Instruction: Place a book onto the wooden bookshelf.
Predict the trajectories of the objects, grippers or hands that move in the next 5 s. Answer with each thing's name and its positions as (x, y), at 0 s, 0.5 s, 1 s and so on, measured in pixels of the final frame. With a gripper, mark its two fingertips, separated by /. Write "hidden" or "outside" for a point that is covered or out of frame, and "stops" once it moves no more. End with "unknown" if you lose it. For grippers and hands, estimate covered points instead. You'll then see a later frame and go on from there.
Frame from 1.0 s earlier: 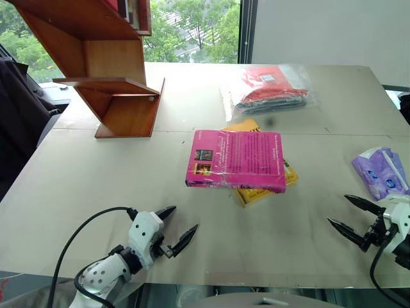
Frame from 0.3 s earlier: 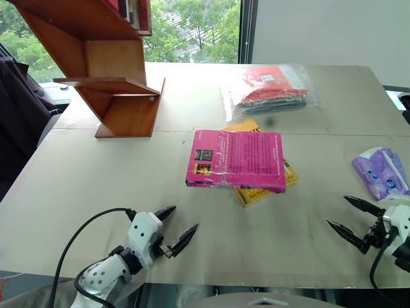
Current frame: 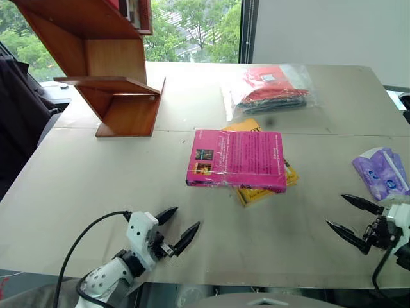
pink book: (238, 158) (238, 158) (238, 158) (242, 158) (243, 157) (242, 157) (242, 155) (240, 150) (238, 151) (242, 152) (243, 150)
left gripper: (178, 207)/(200, 221) (199, 181)/(199, 190) (214, 178)/(211, 195) (221, 161)/(219, 181) (214, 150)/(213, 175) (220, 156)/(218, 177) (219, 158)/(217, 170) (217, 147)/(212, 158) (206, 150)/(207, 166) (224, 147)/(227, 169) (225, 148)/(226, 164)
right gripper: (341, 194)/(325, 220) (339, 185)/(332, 223) (341, 184)/(332, 221) (348, 184)/(336, 221) (351, 184)/(336, 219) (350, 181)/(334, 216) (349, 182)/(332, 216) (348, 179)/(331, 214) (346, 178)/(329, 213) stops

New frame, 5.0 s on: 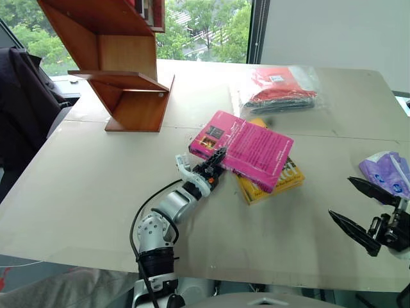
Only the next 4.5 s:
pink book: (243, 150) (236, 130) (194, 63) (138, 45) (114, 40) (108, 56) (102, 51) (105, 54) (111, 58) (112, 60)
left gripper: (225, 148)/(226, 164) (221, 138)/(218, 148) (186, 87)/(173, 82) (124, 53)/(119, 40) (102, 47)/(98, 32) (102, 64)/(99, 47) (107, 56)/(108, 39) (113, 63)/(114, 35) (128, 76)/(124, 25) (158, 79)/(149, 20)
right gripper: (347, 178)/(329, 210) (347, 174)/(329, 206) (342, 154)/(327, 187) (337, 120)/(331, 155) (331, 113)/(329, 148) (324, 119)/(322, 151) (321, 119)/(316, 151) (322, 117)/(314, 148) (323, 117)/(315, 149) (327, 121)/(318, 152)

